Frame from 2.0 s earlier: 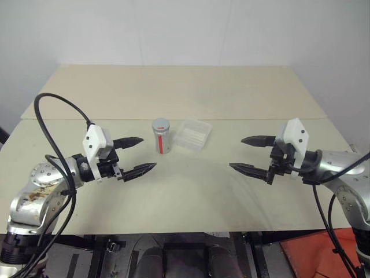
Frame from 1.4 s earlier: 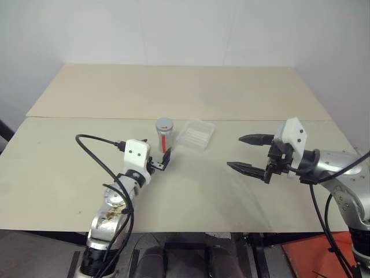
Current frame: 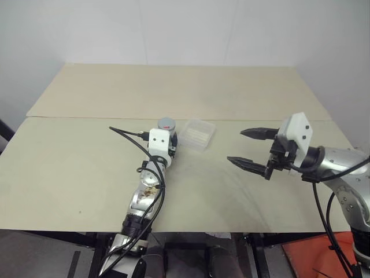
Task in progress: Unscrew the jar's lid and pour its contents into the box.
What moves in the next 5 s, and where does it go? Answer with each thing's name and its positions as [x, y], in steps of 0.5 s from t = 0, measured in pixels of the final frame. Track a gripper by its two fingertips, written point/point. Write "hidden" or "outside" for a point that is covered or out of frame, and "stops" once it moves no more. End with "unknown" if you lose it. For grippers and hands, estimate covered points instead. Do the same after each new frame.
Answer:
silver jar with red stripe: [167, 137] [154, 131] [162, 137] [182, 146] [182, 145] [188, 163] [169, 154] [174, 149] [173, 148] [164, 154] [174, 149]
grey lid with red arrow: [166, 124] [153, 120] [160, 124] [181, 132] [181, 131] [188, 150] [168, 141] [173, 137] [172, 136] [162, 141] [172, 136]
left gripper: [158, 133]/[175, 132] [145, 125]/[162, 128] [159, 127]/[171, 139] [186, 135]/[191, 153] [186, 134]/[191, 151] [195, 154]/[195, 172] [177, 144]/[178, 162] [180, 139]/[183, 156] [179, 138]/[182, 156] [172, 143]/[173, 161] [181, 138]/[183, 155]
right gripper: [240, 133]/[227, 158] [230, 127]/[216, 152] [205, 120]/[192, 146] [179, 116]/[166, 141] [175, 120]/[166, 140] [173, 142]/[183, 166] [185, 135]/[184, 164] [172, 118]/[159, 144] [168, 120]/[154, 144] [203, 111]/[188, 132] [186, 115]/[173, 141]

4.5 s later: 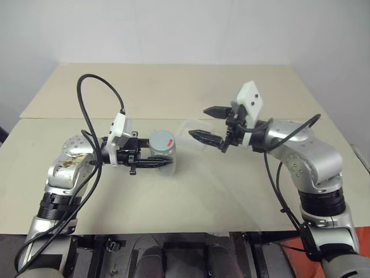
silver jar with red stripe: [164, 154] [174, 149] [177, 148] [173, 149] [171, 149] [176, 147] [176, 146] [169, 146] [170, 146] [172, 146] [174, 147]
grey lid with red arrow: [162, 141] [172, 136] [175, 135] [171, 136] [170, 136] [175, 133] [175, 132] [168, 132] [168, 132] [171, 132] [172, 133]
left gripper: [172, 143]/[173, 161] [181, 138]/[183, 155] [183, 137]/[185, 155] [179, 138]/[181, 155] [179, 138]/[180, 156] [183, 136]/[185, 153] [183, 135]/[184, 152] [176, 135]/[178, 152] [177, 135]/[179, 152] [179, 136]/[181, 153] [181, 136]/[183, 153]
right gripper: [203, 111]/[188, 132] [186, 115]/[173, 141] [170, 114]/[157, 140] [182, 116]/[169, 141] [200, 111]/[186, 134] [177, 113]/[165, 140] [175, 112]/[161, 137] [191, 110]/[178, 134] [190, 115]/[178, 138] [181, 117]/[169, 140] [172, 122]/[163, 141]

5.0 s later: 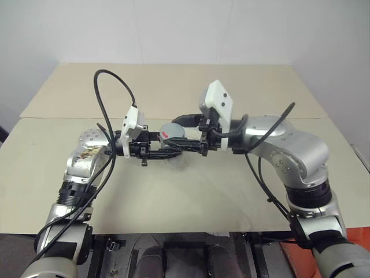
silver jar with red stripe: [174, 147] [170, 148] [161, 148] [162, 142] [157, 96] [182, 101] [186, 107] [168, 108] [150, 109] [162, 106] [177, 102]
grey lid with red arrow: [172, 133] [171, 129] [238, 126] [234, 144] [233, 148] stops
left gripper: [181, 136]/[183, 153] [177, 138]/[179, 155] [166, 137]/[170, 153] [165, 132]/[172, 147] [159, 82]/[166, 97] [186, 93]/[191, 102] [190, 104]/[197, 108] [165, 105]/[177, 109] [140, 107]/[157, 109] [156, 104]/[170, 107] [176, 99]/[187, 103]
right gripper: [172, 122]/[163, 141] [171, 118]/[163, 137] [236, 119]/[227, 126] [234, 138]/[222, 145] [236, 134]/[223, 149] [235, 128]/[220, 146] [236, 124]/[221, 142] [235, 124]/[220, 141] [234, 123]/[219, 140] [237, 124]/[221, 141] [242, 124]/[226, 142]

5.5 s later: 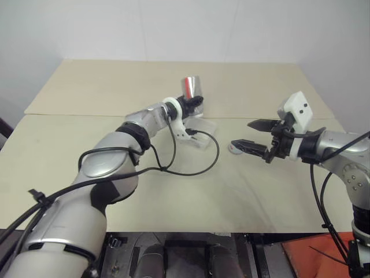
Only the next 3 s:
silver jar with red stripe: [193, 97] [160, 92] [156, 113] [157, 128] [157, 131] stops
left gripper: [197, 94]/[203, 98] [159, 92]/[170, 89] [149, 108]/[165, 112] [147, 121]/[167, 127] [143, 131]/[166, 140] [134, 136]/[154, 149] [122, 127]/[140, 149]
right gripper: [247, 125]/[231, 142] [248, 123]/[233, 140] [245, 120]/[231, 138] [243, 119]/[228, 137] [241, 122]/[227, 141] [241, 128]/[227, 147] [242, 132]/[230, 152]

